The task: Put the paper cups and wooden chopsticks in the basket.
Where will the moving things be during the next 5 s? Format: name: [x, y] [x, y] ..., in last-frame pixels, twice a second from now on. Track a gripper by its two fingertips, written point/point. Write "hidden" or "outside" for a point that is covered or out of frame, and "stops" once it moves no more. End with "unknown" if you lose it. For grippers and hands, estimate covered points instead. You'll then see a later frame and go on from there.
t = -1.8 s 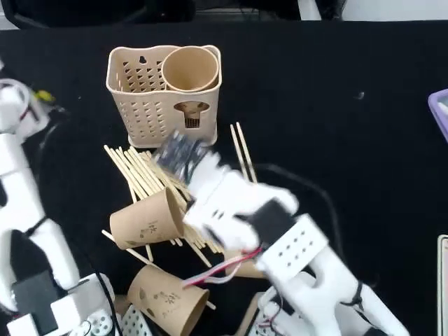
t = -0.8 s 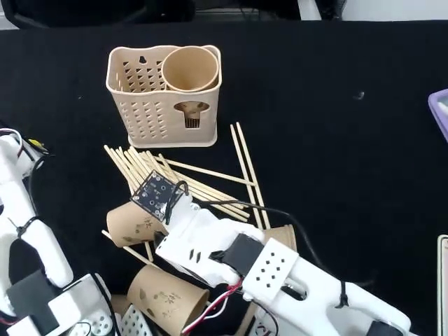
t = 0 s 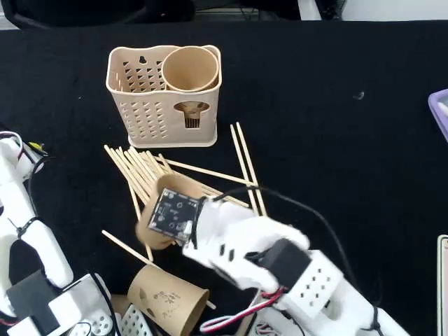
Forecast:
brown paper cup: [168, 210] [181, 208] [189, 153] [198, 98] [205, 55] [203, 55] [200, 57] [190, 78] stops
right gripper: [178, 214]/[174, 220] [190, 214]/[186, 220] [195, 163]/[190, 169] [199, 111]/[194, 117] [203, 70]/[197, 75] [203, 69]/[197, 75] [204, 69]/[195, 76] [214, 59]/[190, 76] [247, 69]/[223, 85] [284, 193]/[266, 223] [290, 224]/[274, 256]

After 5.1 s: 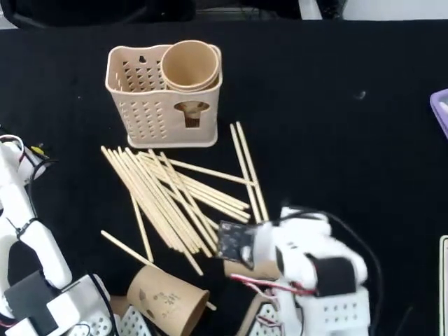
brown paper cup: [260, 253] [249, 262] [249, 263] [248, 266] [248, 268] [248, 269] [245, 267] [245, 269] [249, 252] [255, 229] [260, 207]
wooden chopstick: [193, 203] [192, 205] [192, 205] [191, 206] [206, 203] [202, 206] [202, 206] [202, 206] [201, 205] stops
right gripper: [289, 225]/[274, 258] [274, 224]/[251, 242] [279, 226]/[255, 240] [283, 233]/[258, 241] [281, 221]/[256, 227] [282, 232]/[259, 241] [268, 233]/[254, 238] [262, 245]/[254, 250] [262, 236]/[255, 240] [264, 221]/[257, 225] [265, 206]/[258, 211]

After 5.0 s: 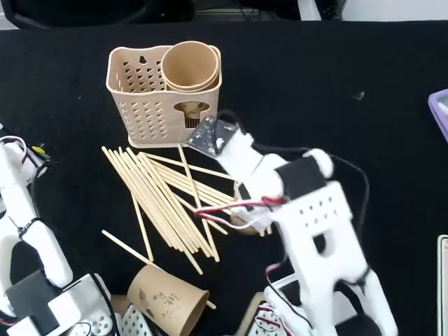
brown paper cup: [260, 207] [296, 194] [332, 181] [335, 186] [334, 186] [333, 186] [327, 192] [325, 190] [329, 165] [295, 92] [247, 52]
right gripper: [265, 206]/[258, 211] [295, 202]/[288, 207] [324, 198]/[317, 203] [368, 163]/[345, 168] [375, 168]/[353, 170] [370, 173]/[349, 174] [349, 179]/[342, 181] [327, 188]/[319, 191] [329, 165]/[321, 169] [293, 102]/[286, 107] [243, 66]/[236, 72]

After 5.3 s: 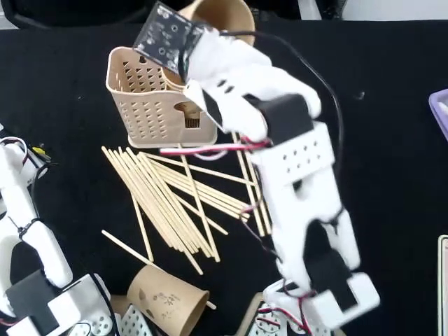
brown paper cup: [213, 36] [206, 56] [201, 59] [195, 62] hidden [190, 73] stops
right gripper: [210, 52]/[203, 57] [205, 69]/[198, 74] [198, 61]/[185, 72] [192, 54]/[172, 70] [190, 49]/[166, 68] [211, 51]/[185, 70] [234, 171]/[213, 201] [205, 217]/[197, 261] [186, 249]/[186, 302] [184, 252]/[185, 305] [183, 254]/[186, 304]

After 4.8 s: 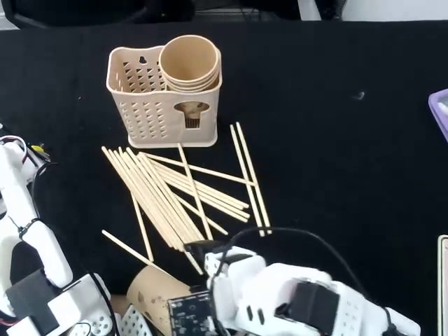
brown paper cup: [166, 304] [165, 305] [163, 305] [161, 305] [177, 255] [227, 191] [234, 131] [207, 67] [185, 42] [182, 48] [189, 66]
left gripper: [46, 153]/[55, 162] [46, 153]/[55, 162] [41, 154]/[51, 162] [15, 157]/[28, 166] [10, 158]/[23, 167] [21, 156]/[33, 165] [36, 157]/[47, 168] [48, 158]/[59, 171] stops
right gripper: [185, 246]/[188, 300] [181, 264]/[183, 311] [177, 281]/[177, 318] [168, 292]/[168, 306] [191, 250]/[188, 258] [248, 178]/[242, 184] [262, 111]/[255, 116] [242, 42]/[233, 46] [215, 17]/[207, 20] [209, 21]/[199, 26] [221, 20]/[200, 29]

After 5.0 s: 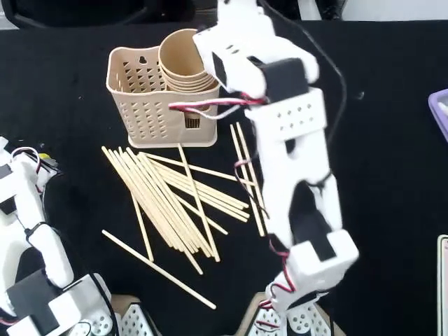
wooden chopstick: [159, 270] [159, 270] [159, 270] [159, 270] [159, 270] [160, 268] [163, 260] [167, 246] [177, 229] [176, 221] [174, 216]
left gripper: [48, 158]/[59, 171] [48, 158]/[59, 171] [36, 161]/[47, 174] [3, 178]/[15, 186] outside outside outside outside outside outside outside
right gripper: [221, 20]/[200, 29] [228, 69]/[206, 81] [191, 187]/[172, 201] [175, 245]/[162, 268] [169, 256]/[157, 282] [169, 256]/[158, 282] [166, 250]/[157, 272] [172, 241]/[164, 256] [182, 227]/[174, 237] [186, 216]/[176, 226] [188, 207]/[176, 217]

